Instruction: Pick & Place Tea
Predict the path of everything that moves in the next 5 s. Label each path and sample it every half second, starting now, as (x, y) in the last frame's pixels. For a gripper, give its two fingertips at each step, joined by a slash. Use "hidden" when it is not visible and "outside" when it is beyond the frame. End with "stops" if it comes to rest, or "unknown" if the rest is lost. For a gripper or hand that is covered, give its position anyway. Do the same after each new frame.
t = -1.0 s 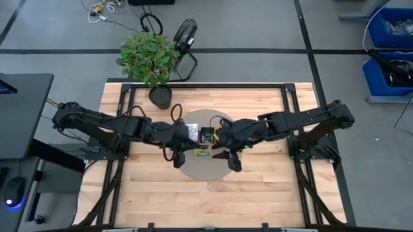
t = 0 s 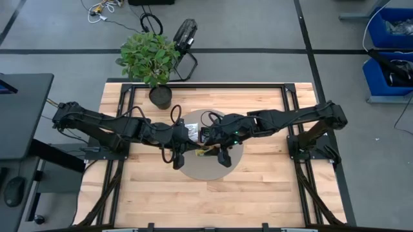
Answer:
yellow tea packet: (203, 151) (206, 152) (212, 145) (217, 137) (221, 136) stops
robot's left gripper: (200, 147)/(200, 147) (200, 147)/(200, 147) (194, 145)/(194, 150) (188, 144)/(189, 149) (186, 147)/(188, 152) (186, 145)/(188, 150) (189, 146)/(191, 150) stops
robot's right gripper: (204, 154)/(204, 146) (203, 152)/(203, 151) (213, 143)/(213, 143) (217, 135)/(217, 135) (220, 137)/(220, 137) (222, 134)/(222, 134) (222, 135)/(222, 135) (222, 134)/(222, 134) (222, 135)/(222, 134) (223, 137)/(223, 132) (223, 131)/(224, 127)

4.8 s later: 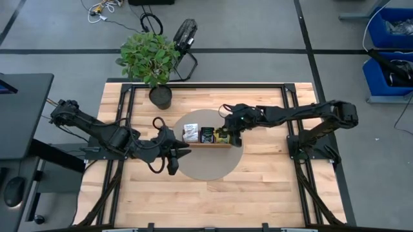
robot's left gripper: (189, 145)/(191, 150) (188, 134)/(190, 139) (200, 140)/(200, 140) (176, 126)/(176, 126) (159, 125)/(159, 125) (158, 132)/(158, 132) (162, 138)/(162, 138) stops
robot's right gripper: (222, 133)/(223, 128) (228, 133)/(228, 133) (237, 139)/(237, 139) (238, 145)/(238, 145) (236, 145)/(236, 145) (234, 145)/(234, 145) (233, 145)/(233, 144) (253, 137)/(253, 137) (253, 136)/(253, 136) (261, 133)/(261, 133) (260, 133)/(260, 133)

